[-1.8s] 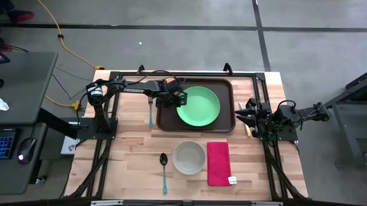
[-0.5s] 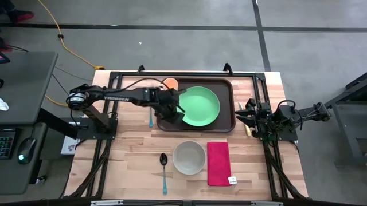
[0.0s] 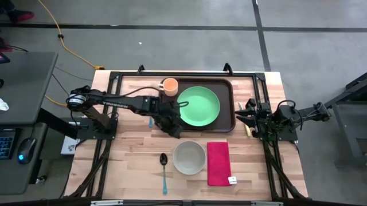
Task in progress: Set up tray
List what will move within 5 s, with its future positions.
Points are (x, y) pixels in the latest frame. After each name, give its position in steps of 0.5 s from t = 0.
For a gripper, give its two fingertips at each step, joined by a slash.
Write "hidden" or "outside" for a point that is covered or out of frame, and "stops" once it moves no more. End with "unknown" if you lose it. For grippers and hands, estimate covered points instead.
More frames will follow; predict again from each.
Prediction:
grey bowl: (189, 157) (189, 157) (189, 157) (189, 157) (189, 157) (190, 157) (192, 158) (195, 158) stops
robot's left gripper: (175, 135)/(179, 138) (176, 139)/(180, 143) (176, 138)/(181, 142) (167, 138)/(172, 142) (166, 147)/(173, 149) (169, 150)/(176, 150) (172, 156)/(179, 156) (175, 157)/(181, 157) stops

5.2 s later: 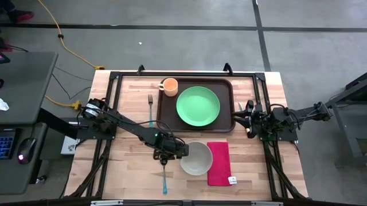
grey bowl: (196, 158) (195, 158) (193, 158) (191, 157) (189, 156) (190, 151) (193, 151) (197, 146) (200, 139) (200, 137) (199, 132)
robot's left gripper: (175, 159)/(182, 158) (175, 157)/(182, 156) (172, 158)/(179, 157) (171, 157)/(178, 156) (174, 154)/(176, 154) (175, 154)/(175, 154) (179, 155)/(179, 155) (180, 149)/(180, 149) (185, 140)/(185, 140) (185, 137)/(185, 137) (184, 133)/(184, 133)
robot's right gripper: (232, 118)/(232, 115) (232, 118)/(232, 115) (232, 118)/(232, 115) (232, 118)/(232, 115) (232, 118)/(232, 115) (232, 118)/(232, 115) (233, 119)/(232, 116) (236, 114)/(236, 110) (225, 122)/(226, 118) (220, 127)/(222, 124) (218, 127)/(220, 124)

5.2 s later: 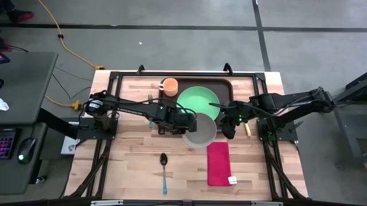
grey bowl: (199, 130) (200, 127) (202, 124) (203, 122) (203, 121) (206, 122) (210, 120) (209, 114) (204, 110) (200, 107) (198, 105)
robot's left gripper: (183, 131)/(184, 131) (185, 128)/(185, 128) (187, 126)/(188, 126) (188, 126)/(188, 126) (188, 125)/(188, 125) (187, 126)/(190, 125) (189, 127)/(193, 126) (181, 131)/(185, 131) (167, 123)/(170, 125) (162, 118)/(165, 120) (156, 119)/(159, 121)
robot's right gripper: (218, 126)/(219, 123) (217, 121)/(219, 119) (216, 119)/(218, 116) (215, 116)/(217, 114) (216, 114)/(216, 113) (217, 112)/(217, 112) (219, 109)/(219, 109) (216, 104)/(216, 104) (212, 100)/(212, 100) (209, 97)/(209, 97) (210, 94)/(210, 94)

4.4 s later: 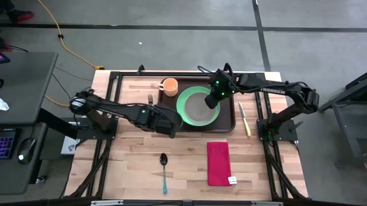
grey bowl: (200, 108) (199, 105) (197, 103) (196, 101) (197, 100) (198, 100) (198, 100) (198, 102) stops
robot's left gripper: (163, 119)/(166, 121) (157, 119)/(160, 121) (151, 117)/(154, 119) (145, 116)/(147, 118) (145, 116)/(146, 119) (148, 119)/(149, 121) (145, 117)/(145, 119) stops

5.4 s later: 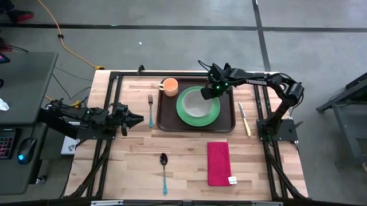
robot's right gripper: (207, 98)/(209, 97) (208, 96)/(210, 96) (216, 97)/(218, 97) (227, 111)/(229, 111) (232, 129)/(234, 128) (233, 143)/(235, 142) (229, 154)/(232, 153) (227, 152)/(229, 152) (226, 152)/(228, 151) stops

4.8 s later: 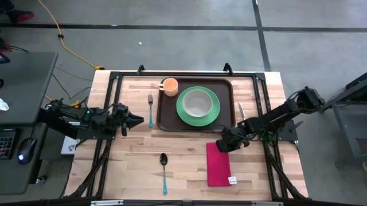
pink napkin: (218, 164) (219, 164) (219, 164) (221, 163) (222, 160) (226, 153) (229, 146) (232, 138) (234, 130) (237, 122) (236, 117)
robot's right gripper: (224, 153)/(226, 152) (226, 151)/(226, 151) (227, 151)/(227, 151) (227, 151)/(227, 151) (228, 149)/(228, 149) (229, 141)/(229, 141) (229, 131)/(229, 131) (233, 124)/(233, 124) (238, 118)/(238, 118) (238, 108)/(238, 108) (236, 101)/(236, 101)

